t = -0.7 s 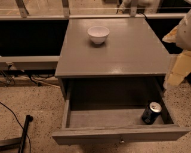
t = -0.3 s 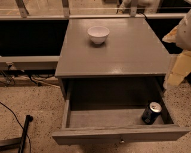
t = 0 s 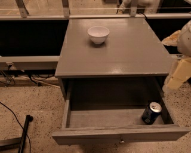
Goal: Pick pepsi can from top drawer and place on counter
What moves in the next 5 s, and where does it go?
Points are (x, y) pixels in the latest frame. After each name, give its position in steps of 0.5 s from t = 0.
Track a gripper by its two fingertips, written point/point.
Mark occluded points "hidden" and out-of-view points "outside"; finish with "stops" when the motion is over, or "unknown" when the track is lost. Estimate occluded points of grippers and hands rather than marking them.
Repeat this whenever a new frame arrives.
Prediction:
white gripper with yellow fingers: (162, 43)/(164, 90) (162, 60)/(162, 109) (162, 68)/(163, 118) (166, 75)/(165, 123) (173, 88)/(171, 133) (171, 87)/(169, 132) (169, 91)/(166, 131) (167, 95)/(162, 129) (162, 95)/(157, 125) (156, 98)/(152, 118) (154, 98)/(151, 113)

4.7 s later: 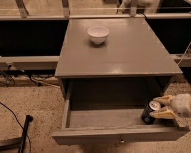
blue pepsi can: (151, 112) (152, 110) (154, 107) (158, 99) (167, 80) (162, 69) (159, 65) (150, 57) (147, 52) (146, 49) (145, 47)
white gripper with yellow fingers: (153, 100)/(150, 114) (155, 97)/(151, 112) (156, 95)/(152, 110) (159, 87)/(156, 103) (169, 66)/(167, 84) (163, 55)/(163, 70) (161, 51)/(161, 65) (151, 44)/(152, 57) (147, 40)/(147, 52) (145, 37)/(145, 49) (144, 35)/(143, 47)

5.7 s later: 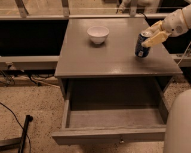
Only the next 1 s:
white gripper with yellow fingers: (143, 33)/(142, 45) (143, 30)/(143, 46) (147, 25)/(146, 51)

